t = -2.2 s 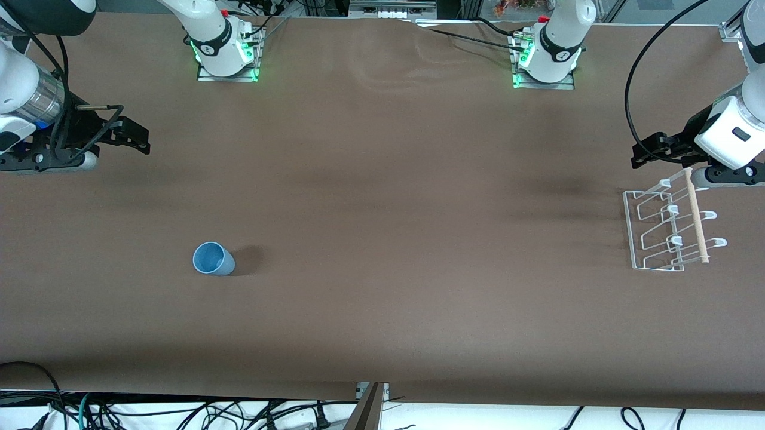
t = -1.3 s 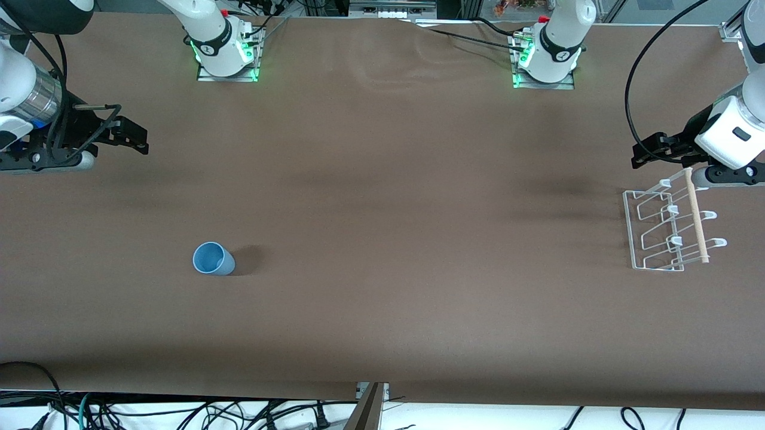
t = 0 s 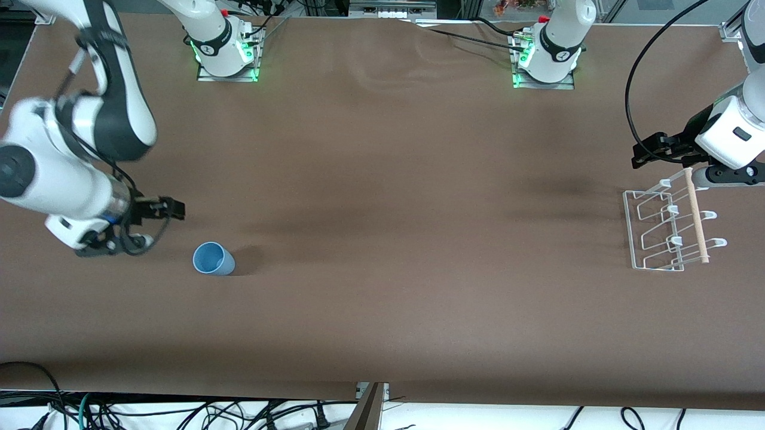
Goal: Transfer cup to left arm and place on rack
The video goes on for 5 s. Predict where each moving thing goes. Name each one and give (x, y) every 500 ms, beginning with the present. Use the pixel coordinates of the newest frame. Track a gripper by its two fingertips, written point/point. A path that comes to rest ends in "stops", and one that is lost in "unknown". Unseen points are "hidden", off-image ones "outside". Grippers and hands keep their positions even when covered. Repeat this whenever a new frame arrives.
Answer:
blue plastic cup: (213, 258) (213, 258) (213, 258) (213, 258) (213, 258) (218, 260) (265, 239) (331, 206) (381, 175) (396, 166) (408, 158)
robot's left gripper: (634, 164)/(680, 163) (634, 164)/(680, 163) (634, 164)/(680, 163) (634, 164)/(680, 163) (634, 164)/(680, 163) (634, 164)/(680, 163) (634, 164)/(680, 163) (633, 164)/(678, 163) (609, 168)/(651, 169) (586, 154)/(622, 174) (539, 123)/(558, 166)
robot's right gripper: (141, 221)/(180, 216) (157, 251)/(193, 245) (169, 263)/(203, 257) (181, 266)/(208, 262) (202, 265)/(204, 264) (206, 265)/(208, 265) (238, 262)/(239, 262) (310, 226)/(311, 227) (383, 167)/(384, 168) (400, 159)/(401, 159) (402, 157)/(403, 158)

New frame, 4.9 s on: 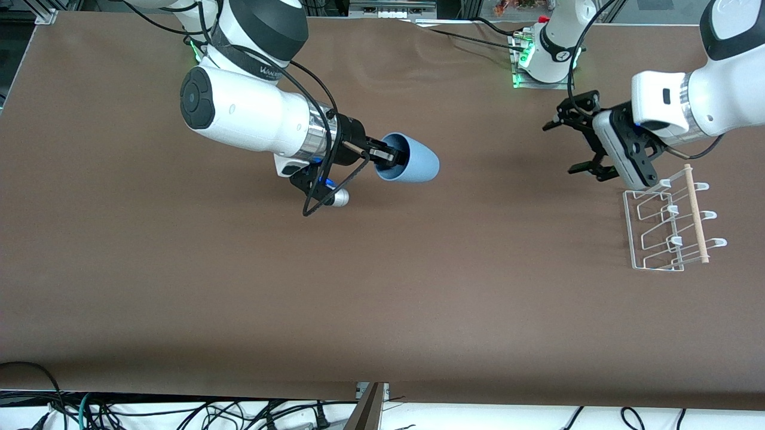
blue plastic cup: (408, 159) (411, 156) (414, 155) (414, 155) (414, 155) (415, 154) (418, 151) (420, 149) (450, 159) (517, 186) hidden
robot's left gripper: (545, 129)/(569, 168) (501, 122)/(516, 170) (462, 152)/(474, 199) (426, 154)/(438, 200) (407, 140)/(416, 186) (405, 148)/(412, 183) (407, 146)/(413, 181) (414, 143)/(420, 178) (443, 142)/(448, 177) (513, 169)/(524, 199) (594, 184)/(610, 211)
robot's right gripper: (401, 157)/(403, 158) (404, 155)/(406, 156) (407, 154)/(409, 154) (404, 157)/(406, 157) (407, 156)/(409, 157) (409, 155)/(410, 156) (405, 154)/(414, 158) (364, 161)/(392, 178) (248, 186)/(265, 208) (140, 181)/(171, 196) (127, 175)/(165, 185)

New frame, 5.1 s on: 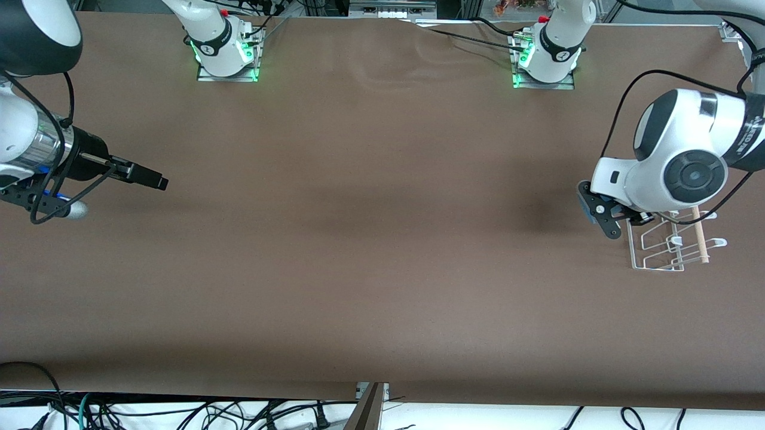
blue plastic cup: hidden (674, 207) (684, 206) (697, 204) (699, 202) (699, 200) (696, 198) (690, 199) (686, 201) hidden hidden
robot's left gripper: (604, 183)/(620, 209) (654, 191)/(672, 216) (691, 199)/(706, 226) (697, 191)/(711, 219) (704, 187)/(718, 215) (701, 186)/(714, 213) (698, 186)/(711, 213) (693, 188)/(706, 213) (684, 187)/(701, 216) (682, 187)/(705, 217) (654, 187)/(693, 207)
robot's right gripper: (126, 174)/(164, 185) (97, 174)/(133, 186) (65, 174)/(107, 180) (74, 176)/(118, 176) (82, 175)/(127, 174) stops

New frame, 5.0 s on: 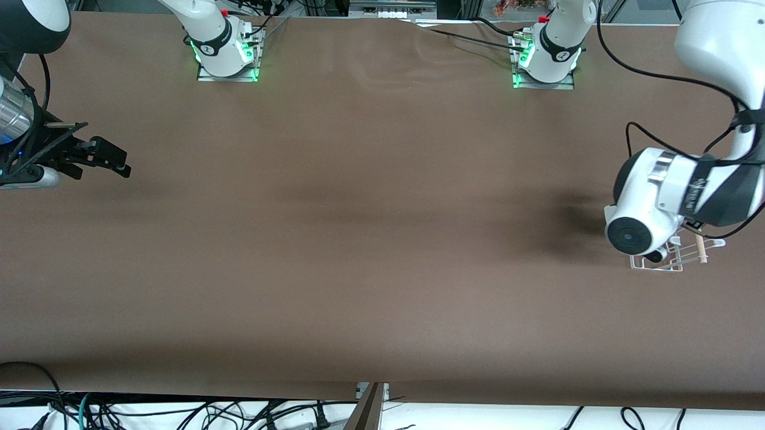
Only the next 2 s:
robot's left gripper: (657, 187)/(696, 208) (609, 195)/(651, 203) (606, 207)/(648, 214) (619, 213)/(667, 218) (616, 204)/(661, 206)

